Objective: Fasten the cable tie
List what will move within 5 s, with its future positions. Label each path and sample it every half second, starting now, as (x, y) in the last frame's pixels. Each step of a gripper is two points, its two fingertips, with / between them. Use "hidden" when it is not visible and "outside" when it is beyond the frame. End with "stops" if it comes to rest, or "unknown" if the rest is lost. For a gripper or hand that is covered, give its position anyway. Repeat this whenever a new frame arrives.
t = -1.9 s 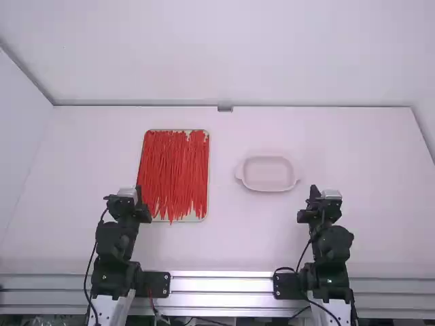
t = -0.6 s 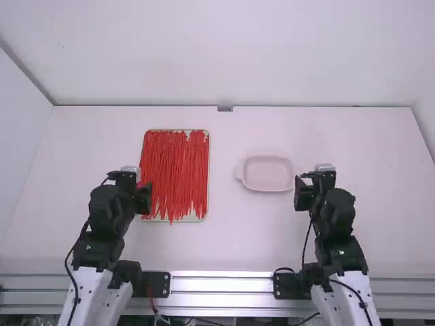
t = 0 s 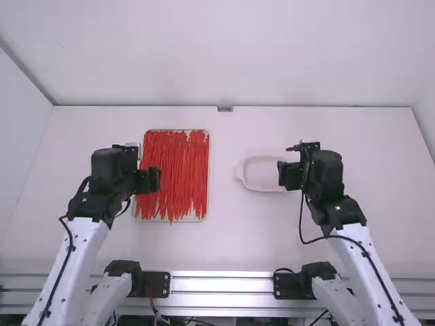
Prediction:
robot's left gripper: (138, 172)/(161, 172) (139, 169)/(166, 166) (140, 166)/(168, 163) (145, 157)/(172, 155) (142, 150)/(169, 148) (150, 138)/(175, 139) (156, 129)/(180, 130) (163, 130)/(185, 131) (167, 132)/(189, 133) (170, 133)/(182, 133) (171, 134)/(182, 135)
robot's right gripper: (278, 163)/(302, 161) (267, 157)/(296, 154) stops

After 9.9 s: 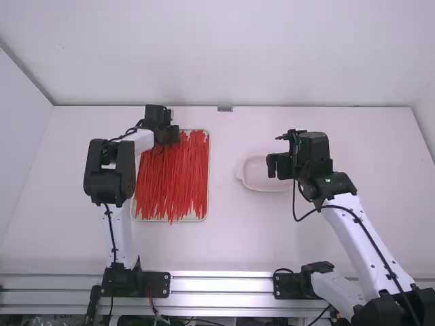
red cable tie: (162, 173) (156, 165) (149, 151) (145, 145) (151, 158) (165, 161) (177, 158) (185, 157) (193, 157) (197, 152) (199, 146)
robot's left gripper: (176, 134)/(176, 134) (165, 118)/(165, 118) (161, 103)/(161, 103) (147, 99)/(147, 99) (153, 123)/(153, 123) (172, 130)/(172, 130) (179, 123)/(179, 123) (181, 122)/(181, 122) (193, 126)/(193, 126) (199, 118)/(199, 118) (200, 113)/(200, 113)
robot's right gripper: (266, 159)/(295, 155) (266, 159)/(295, 155) (266, 158)/(295, 155) (262, 157)/(289, 153) (249, 160)/(273, 152) (236, 167)/(253, 150) (225, 169)/(235, 141) (213, 170)/(220, 137) (212, 164)/(220, 131) (207, 159)/(213, 129) (201, 159)/(202, 130)

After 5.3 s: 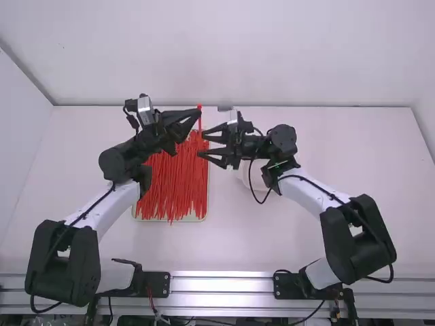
red cable tie: (200, 142) (207, 142) (213, 143) (217, 143) (217, 144) (217, 144) (216, 141) (214, 135) (203, 131) (206, 133) (208, 140)
robot's left gripper: (199, 111)/(199, 111) (200, 108)/(202, 115) (214, 101)/(216, 120) (217, 107)/(217, 127) (217, 111)/(217, 120) (217, 111)/(217, 117) (218, 114)/(218, 114) (213, 105)/(213, 105) (195, 95)/(195, 95) (200, 93)/(200, 93) (202, 98)/(202, 98)
robot's right gripper: (198, 153)/(199, 136) (202, 143)/(202, 143) (210, 145)/(210, 145) (214, 147)/(214, 147) (214, 147)/(214, 147) (214, 147)/(214, 147) (214, 147)/(214, 147) (216, 160)/(213, 133) (220, 157)/(220, 124) (227, 169)/(223, 133) (231, 166)/(228, 133)

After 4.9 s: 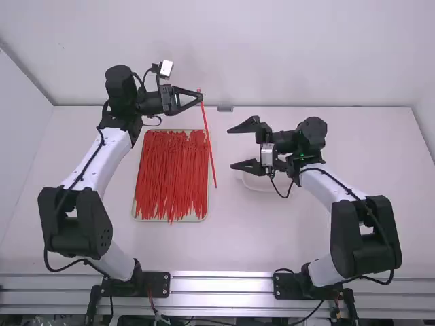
red cable tie: (208, 139) (209, 144) (209, 147) (209, 147) (211, 150) stops
robot's left gripper: (202, 96)/(202, 96) (204, 104)/(204, 104) (204, 103)/(204, 103) (204, 103)/(204, 103) (205, 107)/(205, 107) (205, 106)/(205, 106) (205, 106)/(205, 106) (205, 109)/(205, 109) stops
robot's right gripper: (231, 166)/(228, 133) (223, 169)/(220, 141) (213, 178)/(208, 153) (214, 183)/(211, 164) (213, 179)/(212, 168) (212, 179)/(211, 172) (212, 181)/(212, 176) (213, 181)/(212, 178) stops

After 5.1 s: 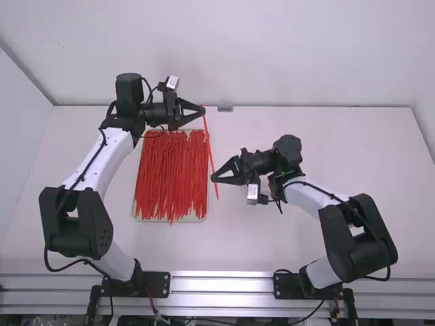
red cable tie: (211, 152) (210, 148) (209, 144) (207, 145) (206, 139) (205, 133) (205, 132) stops
robot's right gripper: (212, 179)/(212, 179) (212, 173)/(212, 173) (210, 168)/(210, 168) (208, 173)/(208, 173) (206, 153)/(206, 153) (205, 145)/(205, 145) (201, 142)/(201, 142) (201, 139)/(201, 139) stops

